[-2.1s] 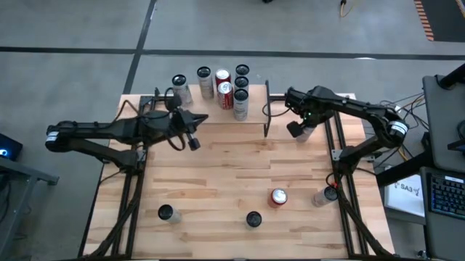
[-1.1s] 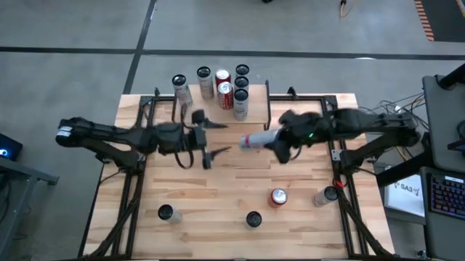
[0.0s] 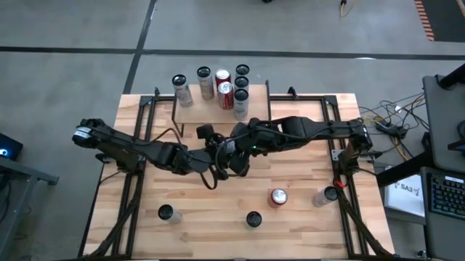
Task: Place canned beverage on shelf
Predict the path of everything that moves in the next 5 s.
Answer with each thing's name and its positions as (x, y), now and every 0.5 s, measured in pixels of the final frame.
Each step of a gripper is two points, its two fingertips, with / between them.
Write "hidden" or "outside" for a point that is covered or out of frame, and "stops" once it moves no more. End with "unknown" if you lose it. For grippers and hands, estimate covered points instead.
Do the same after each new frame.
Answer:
slim silver can with black lid: (227, 147) (202, 130) (186, 108) (188, 106) (186, 106) (185, 106) (186, 107) (185, 109) (185, 109) (184, 107) (184, 106)
robot's left gripper: (232, 139)/(236, 151) (209, 120)/(216, 131) (189, 99)/(197, 106) (190, 97)/(198, 104) (189, 96)/(199, 103) (186, 91)/(197, 98) (181, 90)/(193, 98) (181, 90)/(195, 100) (185, 120)/(189, 127) (186, 113)/(186, 113) (179, 111)/(179, 111)
robot's right gripper: (229, 155)/(235, 142) (240, 142)/(250, 124) (241, 140)/(252, 121) (241, 137)/(252, 119) (241, 137)/(252, 119) (241, 137)/(252, 119) (241, 138)/(252, 119) (241, 138)/(252, 119) (245, 139)/(255, 120) stops

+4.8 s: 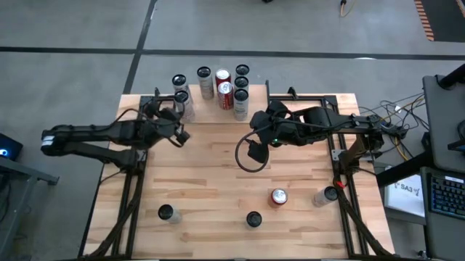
slim silver can with black lid: (254, 220) (254, 220) (254, 220) (254, 220) (254, 220) hidden hidden hidden hidden (222, 155) (215, 148)
robot's left gripper: (182, 113)/(182, 113) (195, 124)/(195, 124) (193, 114)/(193, 114) (187, 109)/(187, 109) (191, 114)/(191, 114) (203, 133)/(203, 133) (206, 167)/(206, 167) (208, 171)/(208, 171) (202, 158)/(203, 162) (203, 143)/(209, 161) (206, 143)/(212, 162)
robot's right gripper: (246, 140)/(255, 120) (248, 148)/(256, 128) (248, 148)/(256, 128) (248, 148)/(256, 128) (249, 149)/(256, 129) (256, 207)/(254, 185) (259, 230)/(258, 208) (254, 229)/(254, 208) (247, 206)/(247, 192) (224, 158)/(226, 144) (217, 153)/(219, 139)

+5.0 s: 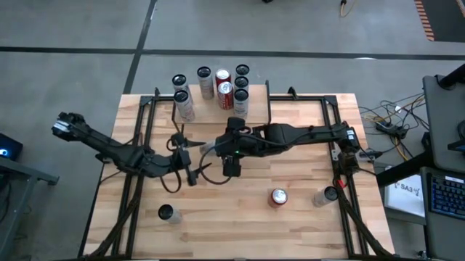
slim silver can with black lid: (216, 148) (209, 146) (208, 151) (196, 170) (198, 168) (200, 159) (202, 138) (204, 116) (206, 104) (208, 105) (209, 102)
robot's left gripper: (206, 144)/(211, 162) (211, 138)/(217, 153) (212, 143)/(213, 156) (206, 162)/(200, 175) (207, 162)/(201, 175) (208, 160)/(203, 173) (186, 124)/(187, 147) (154, 97)/(162, 116) (155, 99)/(164, 118) (150, 99)/(158, 117) (151, 100)/(159, 118)
robot's right gripper: (218, 153)/(219, 139) (216, 152)/(218, 139) (220, 153)/(223, 129) (213, 177)/(212, 151) (201, 180)/(201, 153) (196, 171)/(196, 155) (205, 129)/(215, 120) (197, 101)/(209, 97) (201, 96)/(214, 95) (203, 98)/(215, 98) (203, 93)/(215, 93)

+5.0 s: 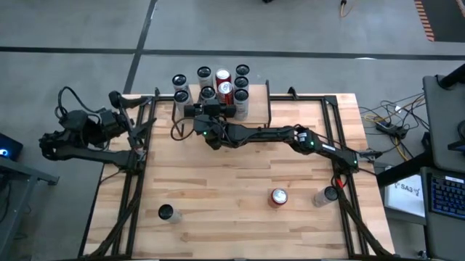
robot's left gripper: (151, 100)/(159, 118) (152, 100)/(160, 118) (164, 104)/(171, 123) (196, 109)/(198, 117) (202, 102)/(202, 102) (200, 96)/(200, 96) (201, 96)/(201, 96) (201, 96)/(201, 96) (198, 93)/(198, 93) (202, 99)/(202, 99) (201, 98)/(201, 98)
robot's right gripper: (203, 93)/(215, 93) (199, 93)/(217, 92) (191, 88)/(208, 79) (232, 55)/(232, 55) (221, 68)/(221, 68) (210, 81)/(210, 81) (207, 87)/(207, 87) (206, 91)/(206, 91) (206, 88)/(206, 88) (210, 85)/(210, 85) (207, 84)/(207, 84)

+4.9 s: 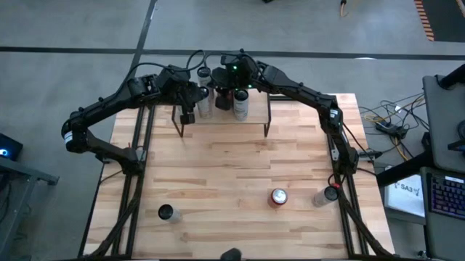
red soda can: (278, 198) (278, 198) (278, 198) (278, 198) (278, 198) (278, 198) (278, 198) (278, 198) (278, 198) (276, 196) (262, 173)
robot's left gripper: (201, 98)/(201, 98) (199, 98)/(199, 98) (198, 94)/(198, 94) (197, 92)/(197, 92) (196, 90)/(196, 90) (206, 118)/(206, 118) (205, 145)/(205, 145) (203, 145)/(203, 145) (203, 145)/(203, 145) (203, 145)/(203, 145) (217, 157)/(217, 157)
robot's right gripper: (208, 85)/(208, 85) (206, 89)/(206, 89) (207, 90)/(207, 90) (206, 95)/(206, 95) (204, 92)/(204, 92) (240, 109)/(240, 109) (276, 172)/(276, 172) (285, 194)/(286, 193) (275, 200)/(288, 189) (269, 202)/(280, 193) (262, 176)/(272, 166)

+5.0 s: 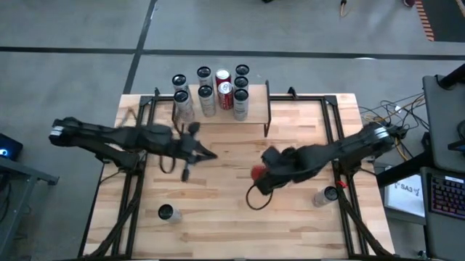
red soda can: (262, 173) (256, 156) (257, 150) (257, 150) (255, 145) (243, 132) (225, 118) (225, 113) stops
robot's left gripper: (217, 157)/(217, 157) (244, 159)/(243, 173) (254, 142)/(260, 163) (256, 142)/(263, 160) (256, 141)/(262, 155) (237, 124)/(246, 137) (219, 117)/(230, 126) (221, 110)/(232, 117) (218, 106)/(231, 113) (220, 105)/(235, 114) (219, 103)/(235, 112)
robot's right gripper: (262, 176)/(272, 166) (259, 159)/(267, 148) (260, 154)/(268, 142) (259, 155)/(266, 143) (259, 155)/(267, 140) (277, 134)/(286, 119) (270, 135)/(276, 123) (267, 135)/(271, 125) stops

